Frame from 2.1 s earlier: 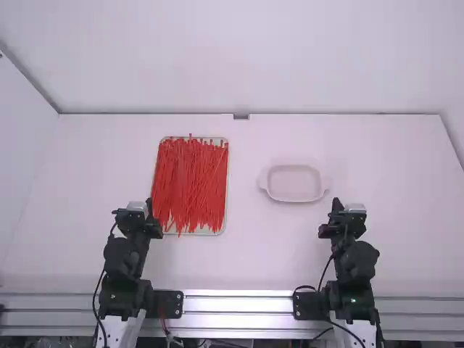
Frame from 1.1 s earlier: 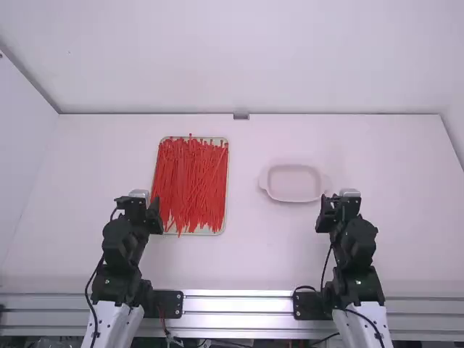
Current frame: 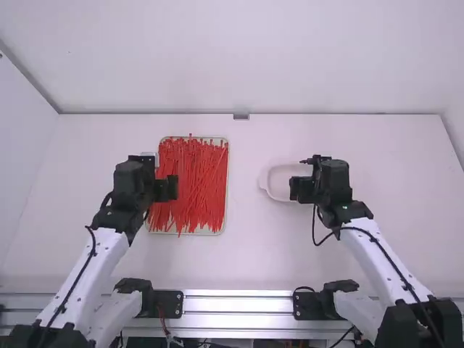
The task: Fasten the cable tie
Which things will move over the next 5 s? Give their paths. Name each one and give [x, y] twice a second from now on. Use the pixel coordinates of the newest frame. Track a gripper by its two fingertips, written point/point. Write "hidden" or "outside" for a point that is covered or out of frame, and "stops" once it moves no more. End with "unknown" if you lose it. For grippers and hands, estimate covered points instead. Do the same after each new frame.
robot's left gripper: [151, 179]/[178, 178] [151, 161]/[182, 160] [154, 145]/[185, 144] [164, 140]/[192, 139] [167, 145]/[194, 143] [171, 147]/[192, 145] [175, 156]/[187, 155] [176, 156]/[186, 155] [174, 155]/[183, 154] stops
robot's right gripper: [290, 180]/[317, 179] [279, 178]/[309, 174] [280, 178]/[311, 174] stops

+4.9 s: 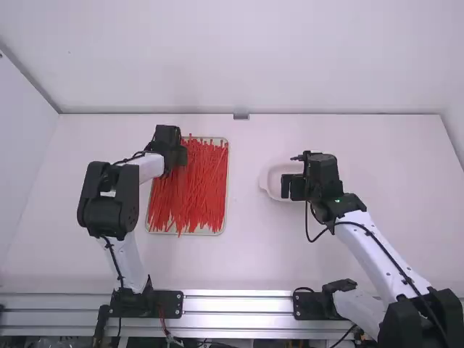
red cable tie: [173, 185] [173, 185] [173, 185] [173, 185] [173, 185] [172, 186] [173, 188] [179, 189] [185, 190] [194, 189] [205, 184]
robot's left gripper: [175, 154]/[180, 154] [175, 159]/[180, 159] [176, 159]/[179, 159] [176, 160]/[179, 160] [178, 160]/[178, 160] [177, 156]/[177, 156] [169, 139]/[169, 139] [172, 145]/[172, 145] [186, 149]/[186, 149] [205, 140]/[205, 140] [218, 132]/[218, 132]
robot's right gripper: [283, 179]/[313, 177] [283, 179]/[313, 177] [282, 179]/[312, 177] [281, 179]/[311, 177] [281, 179]/[311, 177] [281, 179]/[311, 177] [280, 178]/[310, 176] [275, 175]/[304, 171] [263, 169]/[289, 161] [251, 170]/[273, 152] [244, 171]/[261, 145]

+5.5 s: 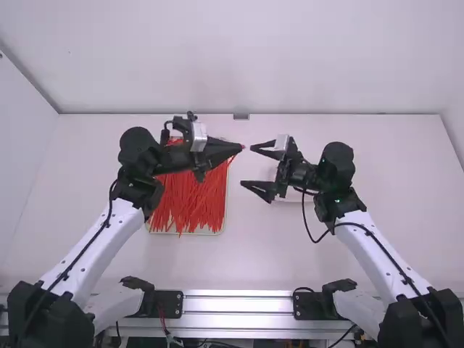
red cable tie: [216, 179] [224, 174] [233, 168] [241, 159] [243, 161] [246, 163] [261, 157] [274, 144] [256, 150] [252, 154] [250, 156]
robot's left gripper: [241, 148]/[241, 148] [244, 143]/[244, 143] [250, 134]/[250, 134] [263, 126]/[263, 126] [268, 134]/[268, 134] [268, 135]/[268, 136] [237, 99]/[239, 119] [228, 93]/[231, 120] [229, 100]/[231, 131] [243, 121]/[241, 147] [249, 124]/[247, 144]
robot's right gripper: [242, 181]/[251, 148] [243, 187]/[247, 151] [241, 186]/[247, 147] [240, 173]/[246, 149] [243, 166]/[246, 154] [242, 160]/[242, 160] [256, 155]/[256, 155] [269, 144]/[269, 144] [253, 148]/[253, 148] [247, 154]/[247, 154] [245, 157]/[245, 157]

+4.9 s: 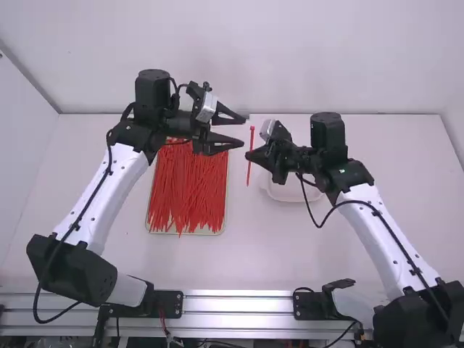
red cable tie: [250, 157] [251, 153] [251, 149] [251, 146] [250, 144] [250, 138] [250, 137] [250, 138] [249, 138] stops
robot's left gripper: [245, 122]/[243, 143] [254, 131]/[253, 142] [254, 132]/[254, 132] [252, 119]/[252, 119] [251, 115]/[251, 115] [250, 107]/[250, 107] [249, 105]/[249, 105] [249, 108]/[249, 108] [244, 107]/[244, 107] stops
robot's right gripper: [246, 155]/[246, 155] [244, 158]/[244, 158] [244, 156]/[244, 156] [241, 184]/[248, 150] [249, 182]/[254, 146] [255, 184]/[259, 148] [250, 186]/[250, 157] [243, 177]/[243, 171] [246, 173]/[246, 173] [246, 180]/[246, 166] [247, 179]/[248, 165]

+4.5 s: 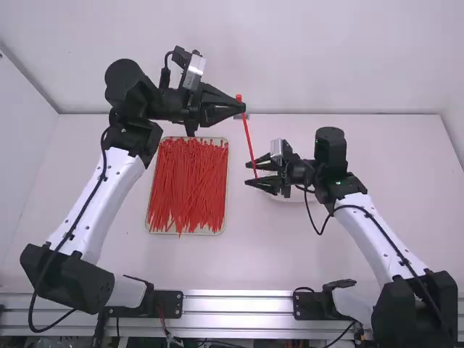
red cable tie: [248, 138] [246, 137] [246, 138] [250, 137] [269, 110] [302, 101] [327, 95] [302, 97] [276, 100] [261, 105] [248, 110]
robot's left gripper: [244, 107]/[244, 107] [242, 106]/[242, 106] [242, 107]/[242, 107] [243, 86]/[241, 120] [232, 95]/[241, 121] [226, 97]/[239, 123] [225, 97]/[239, 122] [221, 88]/[239, 110] [219, 76]/[238, 91] [234, 73]/[246, 90] [235, 74]/[243, 83]
robot's right gripper: [246, 180]/[246, 166] [247, 179]/[248, 165] [247, 172]/[247, 172] [250, 170]/[250, 170] [263, 142]/[263, 142] [292, 119]/[292, 119] [322, 128]/[322, 128] [306, 136]/[306, 136] [285, 136]/[285, 136] [276, 142]/[276, 142] [268, 146]/[268, 146]

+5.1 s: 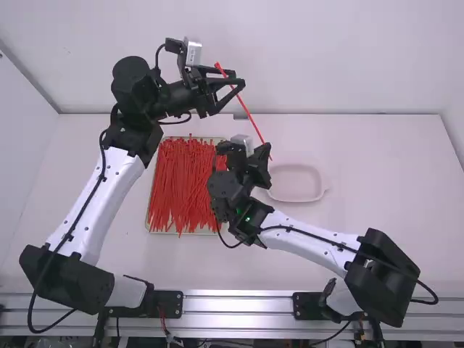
red cable tie: [246, 111] [257, 105] [262, 102] [262, 102] [262, 102] [262, 102] [256, 102] [241, 105] [226, 107] [222, 116] [225, 128]
robot's left gripper: [235, 74]/[243, 83] [230, 68]/[235, 71] [240, 65]/[247, 70] [240, 60]/[244, 63] [243, 59]/[247, 62] [247, 62]/[247, 63] [247, 63]/[247, 63] [221, 56]/[221, 56] [209, 65]/[209, 65] [218, 83]/[218, 83] [222, 97]/[222, 97]
robot's right gripper: [269, 145]/[269, 145] [276, 141]/[276, 141] [279, 140]/[279, 140] [279, 140]/[279, 140] [279, 140]/[279, 140] [279, 140]/[279, 140] [278, 140]/[278, 140] [243, 146]/[276, 151] [256, 143]/[297, 146] [273, 148]/[316, 136] [264, 154]/[298, 126]

